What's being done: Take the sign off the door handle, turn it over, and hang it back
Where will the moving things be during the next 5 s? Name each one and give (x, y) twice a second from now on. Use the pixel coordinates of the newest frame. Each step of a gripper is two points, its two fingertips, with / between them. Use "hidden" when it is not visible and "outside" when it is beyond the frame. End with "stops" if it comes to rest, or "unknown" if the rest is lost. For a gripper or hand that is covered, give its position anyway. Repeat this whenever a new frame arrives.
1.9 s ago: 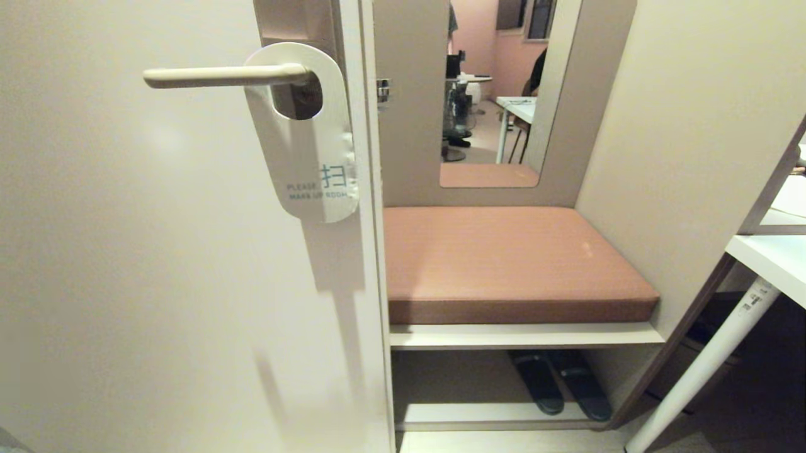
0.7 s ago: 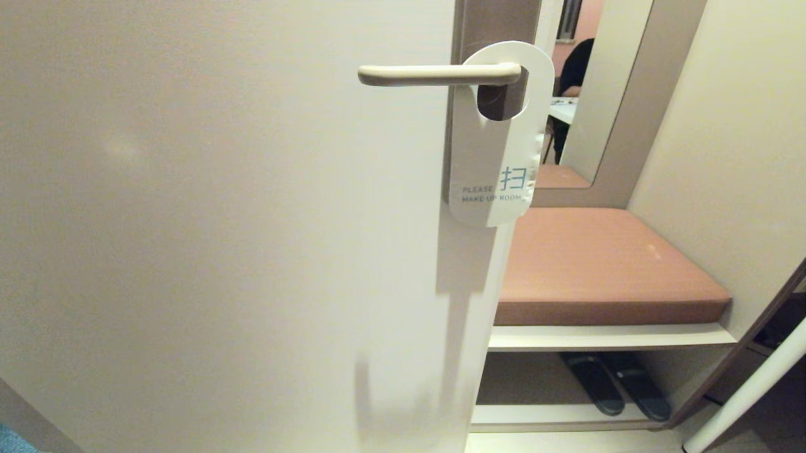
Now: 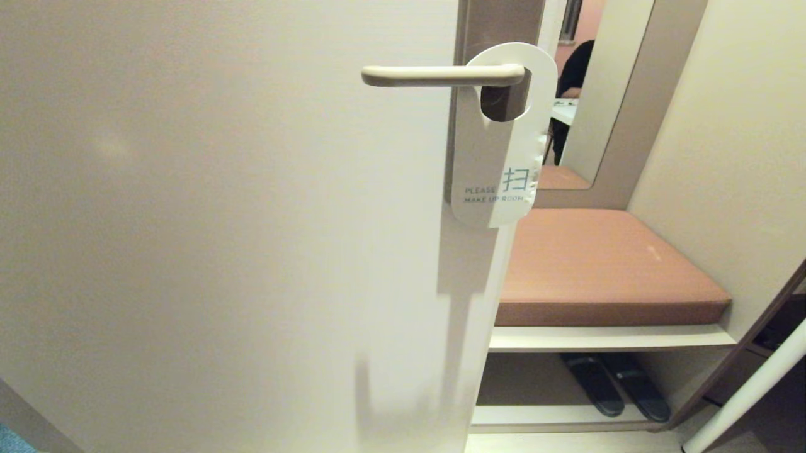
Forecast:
robot's right gripper: outside outside outside outside outside outside outside outside outside (718, 138)/(718, 138) (696, 156)/(694, 155)

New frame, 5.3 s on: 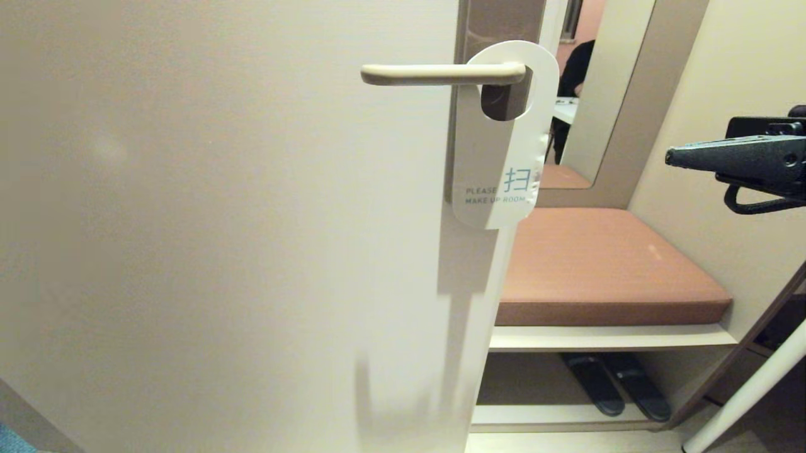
robot's right gripper: (667, 151)/(665, 151) (642, 155)/(625, 154) (645, 183)/(589, 163) (627, 206)/(570, 171) (595, 203)/(542, 166) (563, 192)/(519, 159) (548, 193)/(508, 162) (536, 199)/(495, 167) (544, 203)/(496, 168) (562, 205)/(509, 168) (568, 206)/(514, 165)

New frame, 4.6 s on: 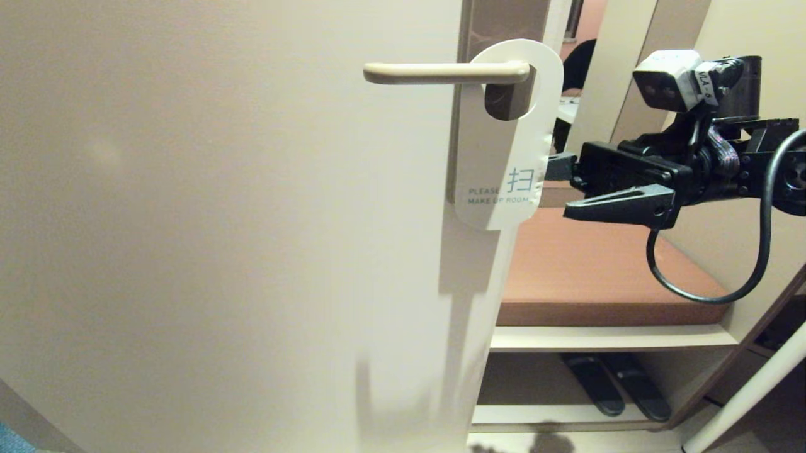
robot's right gripper: (564, 207)/(509, 168) (568, 204)/(515, 164) (558, 207)/(507, 165) (549, 209)/(502, 166) (534, 210)/(492, 165) (518, 216)/(479, 168) (511, 208)/(480, 170) (493, 181)/(492, 180) (492, 184)/(491, 183) (487, 183)/(487, 182) (484, 179)/(484, 178)

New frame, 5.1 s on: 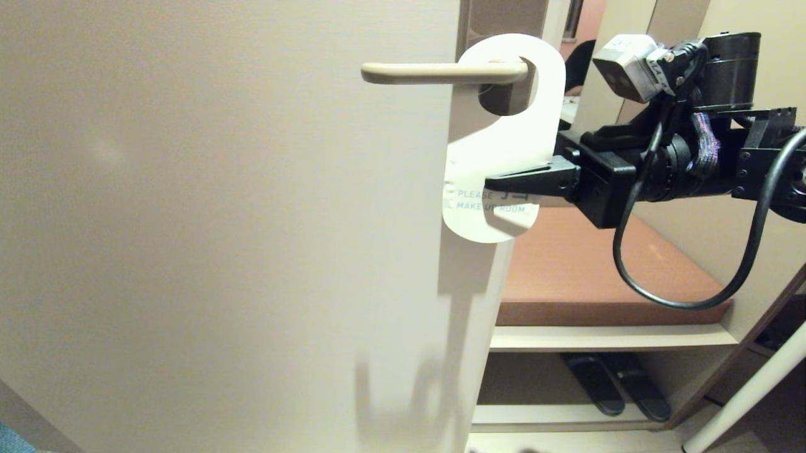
white door hanger sign: (502, 140) (507, 137) (518, 133) (519, 125) (522, 130) (515, 130) (503, 128) (490, 127) (476, 126) (454, 127) (425, 121)
robot's right gripper: (484, 178)/(484, 176) (489, 177)/(488, 176) (496, 172)/(496, 171) (498, 161)/(498, 160) (499, 166)/(499, 166) (489, 166)/(490, 165) (481, 168)/(482, 167) (472, 164)/(473, 163) (457, 162)/(459, 161) (440, 163)/(441, 162) (408, 157)/(410, 157)

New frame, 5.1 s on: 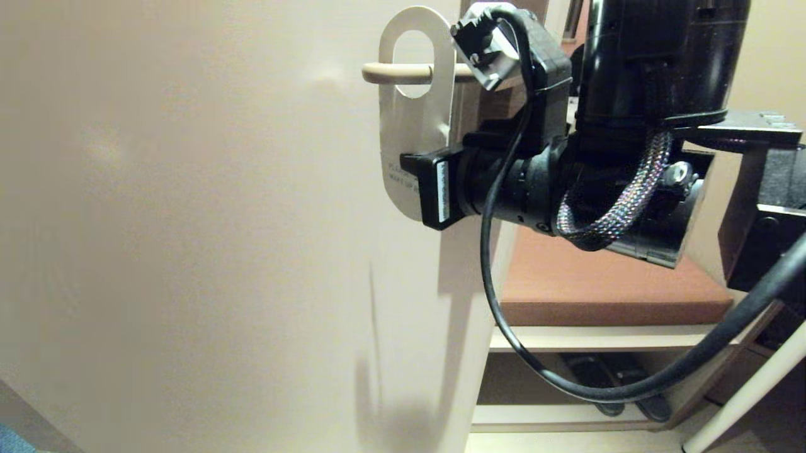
white door hanger sign: (417, 118) (387, 114) (365, 111) (373, 106) (455, 98) (589, 104) (713, 136) (777, 202) (798, 321) (794, 418) (792, 442)
robot's right gripper: (399, 153)/(402, 152) (371, 147)/(373, 146) (341, 158)/(343, 158) (350, 146)/(352, 146) (413, 140)/(415, 139) (519, 152)/(521, 151) (683, 157)/(685, 157) (761, 209)/(763, 209) outside outside outside

